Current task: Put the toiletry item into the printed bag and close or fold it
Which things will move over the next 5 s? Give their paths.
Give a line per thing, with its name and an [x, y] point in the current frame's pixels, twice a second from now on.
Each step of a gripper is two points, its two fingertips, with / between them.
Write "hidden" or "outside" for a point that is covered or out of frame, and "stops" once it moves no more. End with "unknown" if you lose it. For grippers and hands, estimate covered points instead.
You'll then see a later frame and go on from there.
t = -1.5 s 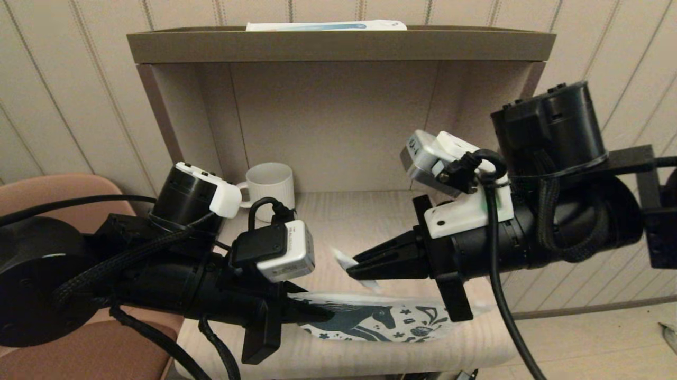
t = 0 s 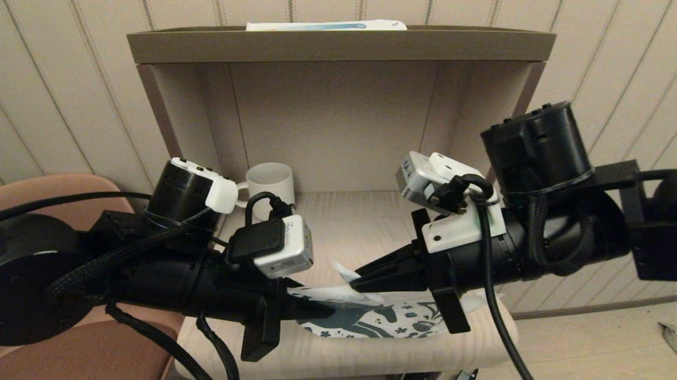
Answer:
white zip bag with horse print: [377, 312] [376, 311] [375, 310] [374, 307] [363, 290] [351, 272] [349, 262] [349, 259] [353, 262] stops
robot's left gripper: [338, 313]/[338, 316] [336, 310]/[337, 312] [336, 310]/[336, 312] [336, 311]/[336, 313] [327, 295]/[328, 297] [309, 279]/[309, 280] [305, 269]/[305, 271] [303, 267]/[303, 268] [306, 272]/[306, 273] stops
robot's right gripper: [351, 291]/[352, 287] [357, 292]/[358, 289] [355, 310]/[360, 271] [364, 298]/[372, 233] [420, 282]/[422, 220] [463, 305]/[451, 235] [472, 319]/[458, 250] [472, 295]/[464, 238] [453, 285]/[444, 233] [439, 295]/[425, 238] [433, 292]/[421, 237]

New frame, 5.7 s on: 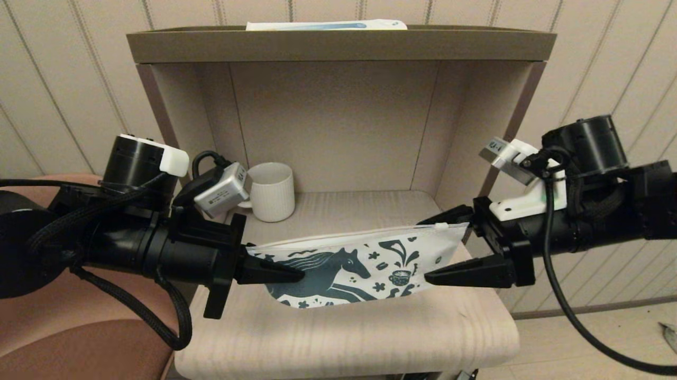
white zip bag with horse print: [357, 266] [357, 265] [359, 267] [359, 264] [359, 264] [360, 266] [361, 261] [362, 263] [364, 275] [359, 289] [350, 302]
robot's left gripper: [308, 277]/[308, 278] [309, 275]/[309, 276] [311, 277]/[311, 278] [311, 278]/[311, 280] [314, 280]/[314, 282] [317, 281]/[317, 283] [317, 260]/[320, 294] [315, 247]/[320, 305] [312, 252]/[315, 276] [292, 236]/[292, 237] [299, 233]/[299, 234]
robot's right gripper: [426, 282]/[416, 232] [423, 284]/[412, 233] [417, 286]/[407, 236] [412, 267]/[408, 243] [405, 259]/[405, 257] [405, 261]/[405, 259] [406, 262]/[405, 260] [410, 267]/[409, 265] [415, 277]/[414, 275] [418, 288]/[417, 286] [401, 299]/[400, 296]

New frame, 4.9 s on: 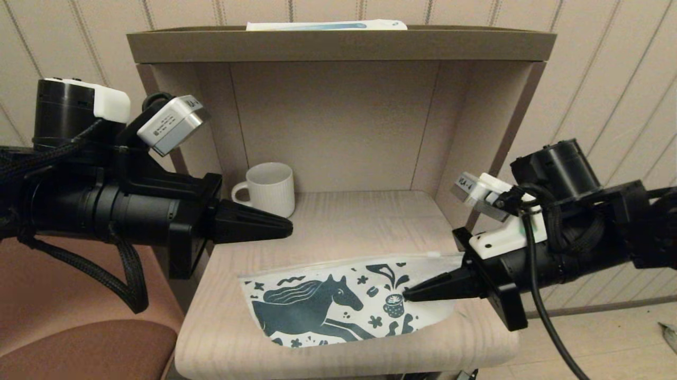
white zip bag with horse print: [352, 302] [334, 302] [318, 303] [303, 304] [296, 303] [297, 301] [295, 301] [279, 308] [271, 303] stops
robot's left gripper: [297, 232]/[297, 233] [312, 237]/[312, 239] [318, 236]/[318, 237] [308, 217]/[309, 218] [305, 203]/[309, 226] [310, 202]/[318, 239] [315, 208]/[326, 248] [321, 208]/[335, 249] [325, 211]/[339, 258] [328, 215]/[342, 264] [326, 214]/[341, 265]
robot's right gripper: [405, 299]/[405, 297] [385, 300]/[384, 298] [363, 299]/[363, 297] [342, 305]/[342, 303] [337, 303]/[337, 301] [341, 305]/[341, 302] [340, 305]/[340, 303] [322, 310]/[322, 308] [320, 311]/[320, 309] [316, 303]/[317, 300] [319, 306]/[319, 303]

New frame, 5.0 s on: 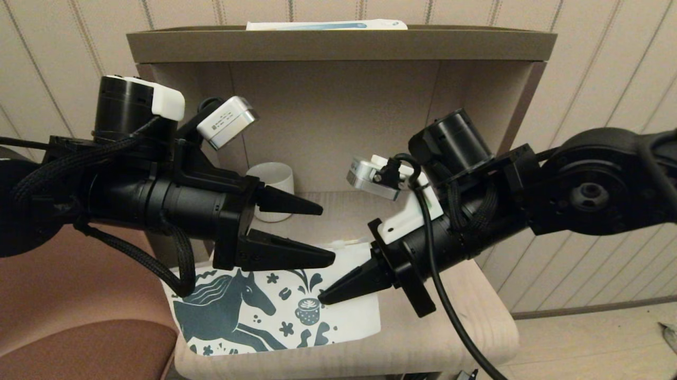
robot's left gripper: [326, 214]/[341, 265] [324, 218]/[338, 273] [328, 225]/[339, 291] [333, 229]/[340, 297] [337, 227]/[346, 289] [336, 231]/[345, 297] [331, 229]/[338, 292] [327, 221]/[331, 274] stops
robot's right gripper: [319, 306]/[319, 303] [319, 301]/[319, 299] [315, 304]/[315, 301] [315, 303]/[315, 301] [313, 303]/[313, 301] [318, 303]/[318, 301] [360, 301]/[360, 299] [340, 312]/[340, 309] [320, 307]/[320, 305] stops

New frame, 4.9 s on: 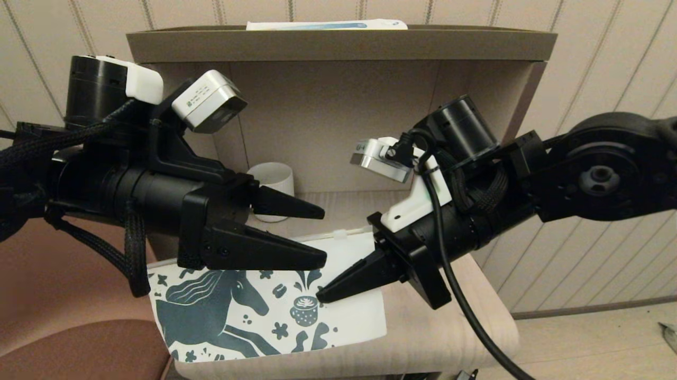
white zip bag with horse print: [268, 300] [265, 302] [263, 301] [260, 297] [260, 292] [262, 285] [263, 278] [269, 275] [314, 290] [307, 298] [305, 300]
robot's left gripper: [329, 218]/[334, 267] [331, 224]/[328, 278] [332, 221]/[329, 274] [332, 221]/[330, 274] [331, 219]/[329, 272] [331, 217]/[330, 270] [331, 225]/[330, 250] [331, 235]/[331, 236] stops
robot's right gripper: [316, 305]/[316, 302] [315, 311]/[315, 308] [311, 308]/[311, 305] [307, 306]/[308, 303] [305, 302]/[305, 300] [304, 296]/[304, 293] [303, 289]/[303, 286] [304, 286]/[304, 283] [346, 298]/[347, 296] [341, 302]/[341, 299] [340, 311]/[341, 308]

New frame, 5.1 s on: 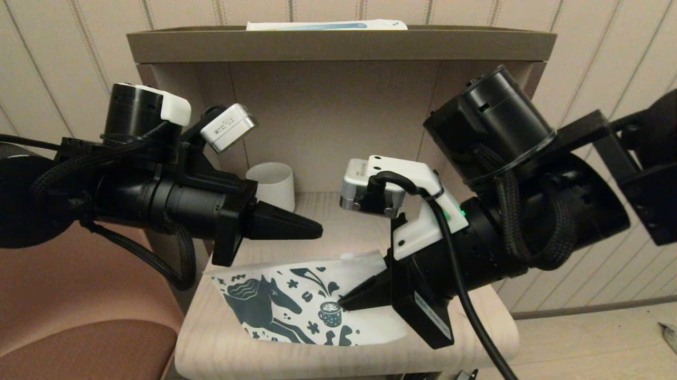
white zip bag with horse print: [305, 300] [302, 308] [317, 309] [333, 310] [324, 316] [287, 321] [274, 312] [283, 301] [277, 298] [268, 294] [268, 292]
robot's left gripper: [326, 235]/[326, 236] [322, 230]/[324, 241] [308, 210]/[303, 249] [304, 210]/[300, 255] [304, 212]/[299, 262] [300, 203]/[283, 254] [304, 202]/[287, 252] [307, 205]/[294, 253] [306, 200]/[291, 241] [304, 198]/[290, 239] [304, 199]/[286, 245]
robot's right gripper: [340, 311]/[341, 308] [337, 317]/[338, 313] [337, 332]/[337, 328] [370, 317]/[370, 314] [359, 331]/[360, 327] [319, 331]/[320, 328] [306, 324]/[307, 321] [323, 315]/[323, 311] [305, 312]/[306, 309] [301, 310]/[302, 307] [299, 304]/[299, 301]

